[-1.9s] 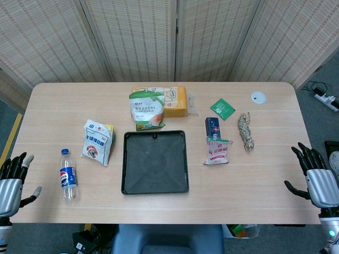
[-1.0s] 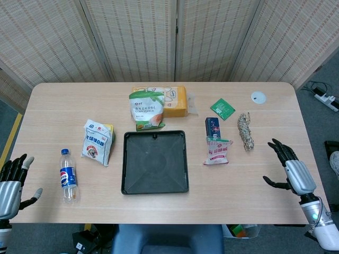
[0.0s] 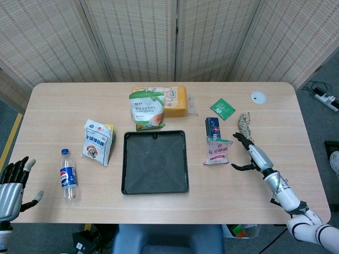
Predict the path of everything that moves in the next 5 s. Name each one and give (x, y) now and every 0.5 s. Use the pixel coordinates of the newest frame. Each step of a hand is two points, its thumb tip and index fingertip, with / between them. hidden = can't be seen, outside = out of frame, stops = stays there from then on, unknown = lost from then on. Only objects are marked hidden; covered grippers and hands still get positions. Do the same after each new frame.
pink and white plastic packet: (218, 151) (216, 152) (211, 157) (210, 163) (209, 164) (207, 158) (206, 156) (200, 158) (198, 160) (205, 151) (207, 149)
left robot hand: (42, 192)/(35, 160) (42, 192)/(35, 161) (41, 194)/(34, 162) (40, 195)/(33, 163) (40, 196)/(32, 164) (41, 197)/(33, 165) (44, 198)/(37, 167) stops
right robot hand: (231, 165)/(233, 135) (221, 163)/(220, 135) (215, 166)/(213, 141) (213, 164)/(212, 150) (212, 159)/(212, 152) (210, 155)/(211, 148) (208, 152)/(209, 146) (200, 156)/(194, 144) (198, 166)/(193, 144) (212, 171)/(208, 141) (227, 163)/(228, 134)

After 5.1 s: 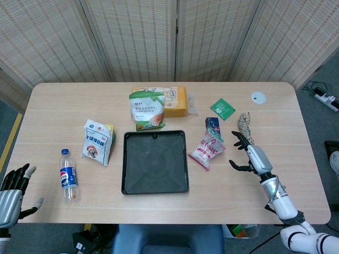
pink and white plastic packet: (207, 149) (207, 149) (204, 151) (196, 162) (194, 165) stops
right robot hand: (230, 160)/(232, 132) (226, 152)/(229, 128) (208, 159)/(207, 133) (197, 178)/(189, 148) (198, 184)/(189, 153) (213, 178)/(207, 147) (222, 172)/(215, 144) (210, 172)/(202, 147) (204, 172)/(195, 149) (203, 173)/(193, 152) (203, 174)/(194, 155)

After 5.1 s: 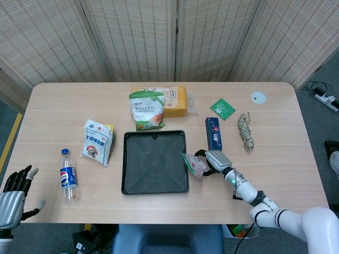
pink and white plastic packet: (195, 165) (202, 162) (193, 149) (176, 144) (173, 144) (172, 146) (174, 146) (175, 146) (174, 148) (181, 149) (188, 150)
right robot hand: (203, 174)/(195, 155) (210, 171)/(201, 152) (206, 154)/(195, 134) (193, 146)/(181, 126) (189, 145)/(178, 125) (189, 147)/(178, 128) (188, 148)/(179, 129) (188, 148)/(179, 129) (189, 150)/(182, 131) (193, 152)/(191, 136) (196, 156)/(195, 143)

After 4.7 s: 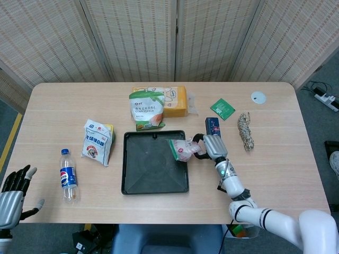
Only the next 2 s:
pink and white plastic packet: (184, 149) (190, 151) (192, 154) (189, 156) (189, 156)
right robot hand: (194, 153)/(193, 140) (197, 158)/(197, 145) (198, 162)/(197, 149) (198, 164)/(197, 148) (199, 164)/(199, 144)

